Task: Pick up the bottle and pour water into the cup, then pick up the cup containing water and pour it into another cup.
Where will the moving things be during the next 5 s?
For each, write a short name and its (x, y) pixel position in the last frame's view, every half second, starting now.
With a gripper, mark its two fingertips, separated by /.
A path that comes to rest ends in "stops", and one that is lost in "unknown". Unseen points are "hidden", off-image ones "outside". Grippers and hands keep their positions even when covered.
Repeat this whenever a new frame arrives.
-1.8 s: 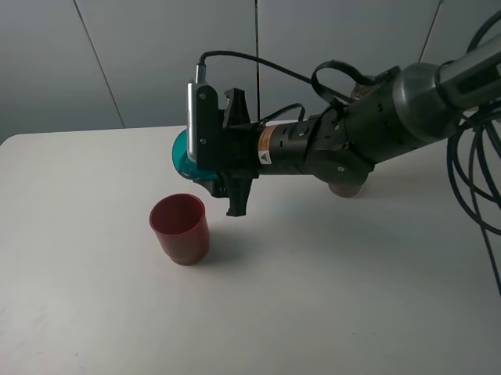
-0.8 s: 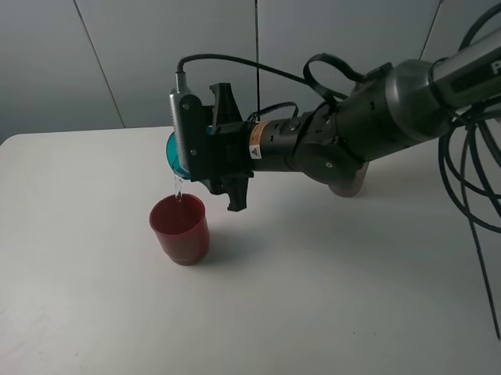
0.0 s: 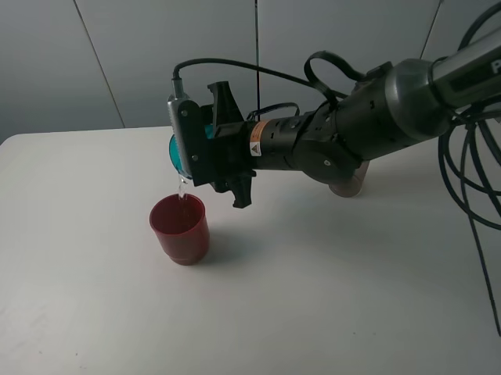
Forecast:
teal translucent cup: (198, 152) (197, 151) (193, 151) (189, 149) (187, 149) (187, 148) (186, 148) (185, 147) (184, 146) (183, 153) (184, 157)
black robot gripper: (198, 172)/(189, 128) (198, 172)/(187, 128) (196, 170)/(182, 128) (193, 169)/(176, 127) (193, 168)/(175, 128) (194, 166)/(173, 128) (195, 165)/(171, 127) (195, 164)/(170, 127) (195, 161)/(168, 127) (196, 165)/(166, 134) (199, 167)/(166, 141)

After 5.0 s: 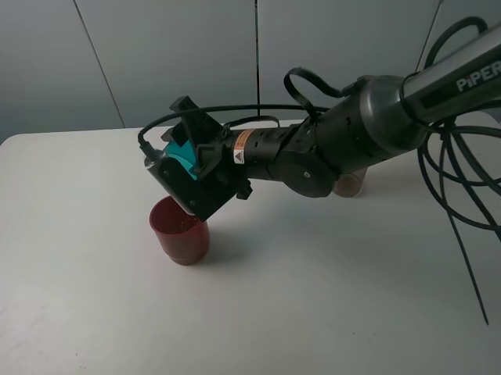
teal translucent cup: (184, 157) (186, 154) (186, 150) (186, 146) (205, 140) (224, 133) (233, 145) (236, 159) stops
black robot gripper: (199, 167)/(166, 141) (202, 161)/(166, 140) (204, 155)/(166, 138) (193, 164)/(169, 127) (200, 152)/(200, 126) (207, 141)/(231, 124) (213, 150)/(245, 136) (217, 165)/(248, 151) (211, 164)/(251, 147) (209, 142)/(254, 124) (212, 92)/(258, 77)

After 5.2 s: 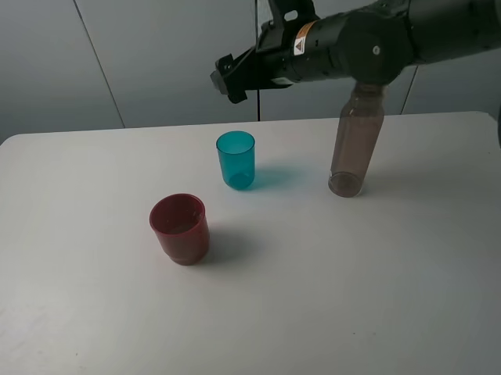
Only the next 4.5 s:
black robot gripper: (213, 76)/(259, 63) (321, 83)/(395, 80) outside outside outside outside outside outside outside outside

